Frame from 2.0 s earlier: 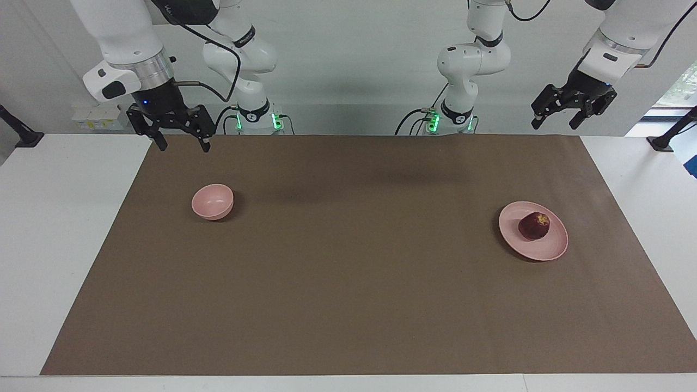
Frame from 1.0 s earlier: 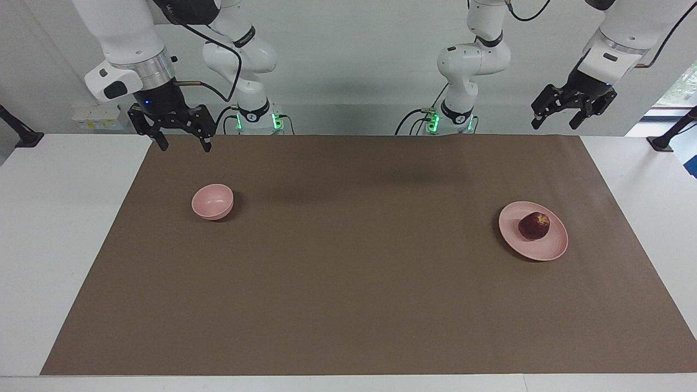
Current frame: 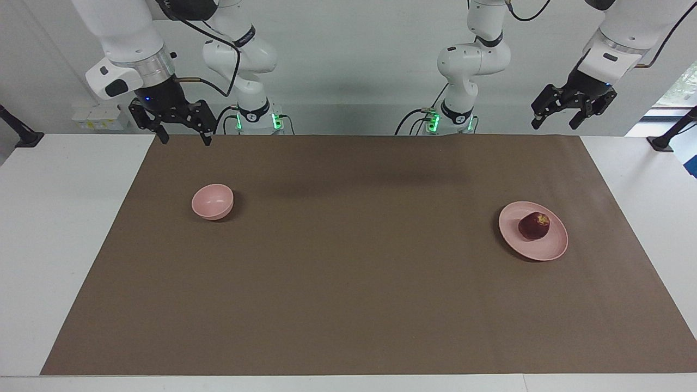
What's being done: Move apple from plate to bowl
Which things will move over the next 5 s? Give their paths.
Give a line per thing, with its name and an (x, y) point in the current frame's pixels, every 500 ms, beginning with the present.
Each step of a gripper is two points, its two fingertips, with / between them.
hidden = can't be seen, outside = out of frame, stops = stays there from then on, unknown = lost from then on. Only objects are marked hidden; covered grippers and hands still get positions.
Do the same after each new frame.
robot's left gripper: (536, 126)/(571, 126) (536, 126)/(571, 126) (536, 126)/(571, 126) (536, 126)/(571, 126) (536, 126)/(571, 126) (534, 126)/(570, 126) (540, 156)/(573, 153) (544, 194)/(574, 189) (530, 221)/(556, 216) (527, 228)/(553, 222) (525, 232)/(551, 226)

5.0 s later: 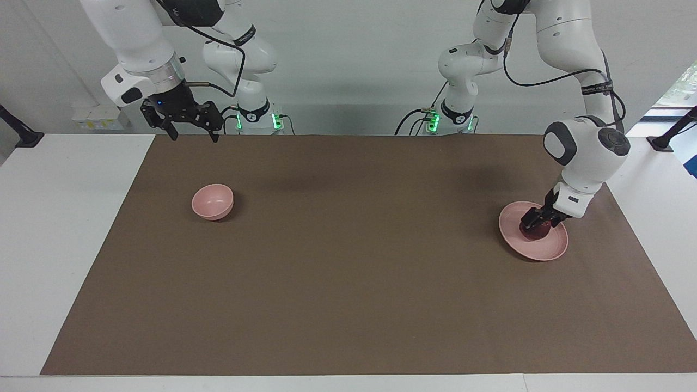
dark red apple: (535, 225) (536, 225) (534, 224) (537, 223) (526, 217) (509, 206) (483, 179) (442, 157) (401, 147) (389, 140) (385, 137)
robot's left gripper: (525, 232)/(551, 226) (524, 231)/(548, 226) (524, 231)/(544, 226) (528, 229)/(548, 226) (517, 222)/(533, 219) (496, 202)/(507, 207) (476, 173)/(482, 186) (443, 150)/(449, 170) (396, 142)/(406, 163) (378, 132)/(389, 153) (372, 128)/(383, 149)
robot's right gripper: (177, 137)/(215, 139) (194, 143)/(231, 142) (224, 149)/(257, 144) (255, 148)/(280, 144) (274, 140)/(297, 143) (280, 140)/(303, 145) (282, 139)/(304, 146) (303, 138)/(320, 151) (333, 141)/(347, 160) (350, 132)/(365, 151) (365, 132)/(376, 153)

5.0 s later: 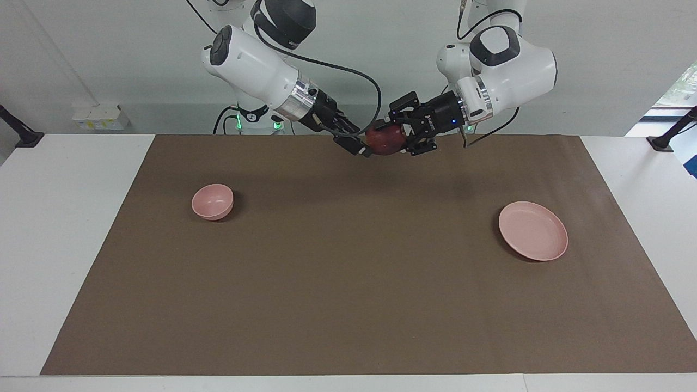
dark red apple: (386, 137) (384, 137) (384, 138) (380, 142) (376, 145) (328, 156) (277, 160) (226, 163) (196, 172) (198, 187) (207, 199)
robot's left gripper: (372, 128)/(384, 149) (372, 129)/(384, 151) (372, 130)/(384, 151) (372, 122)/(387, 150) (382, 129)/(403, 152) (413, 146)/(439, 160) (455, 161)/(487, 164) (496, 160)/(530, 160) (523, 151)/(557, 150) (532, 131)/(569, 130) (548, 123)/(585, 121)
robot's right gripper: (364, 132)/(375, 153) (378, 131)/(387, 148) (378, 131)/(387, 148) (374, 135)/(382, 153) (364, 143)/(372, 160) (317, 153)/(331, 165) (265, 158)/(288, 165) (196, 164)/(224, 168) (179, 178)/(205, 180) (191, 189)/(214, 192) (198, 201)/(220, 204)

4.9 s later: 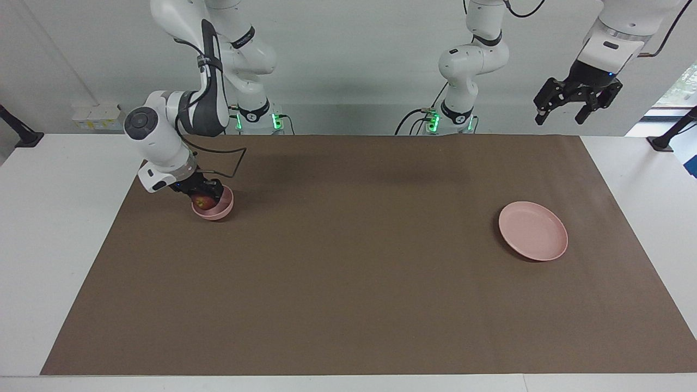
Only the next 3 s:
robot's left gripper: (545, 122)/(582, 121) (561, 123)/(597, 120) (549, 121)/(586, 120) (550, 122)/(587, 121) (539, 130)/(575, 130) stops
robot's right gripper: (197, 200)/(219, 203) (192, 196)/(221, 199) (167, 179)/(203, 182) (150, 153)/(188, 157) (155, 154)/(195, 157) stops

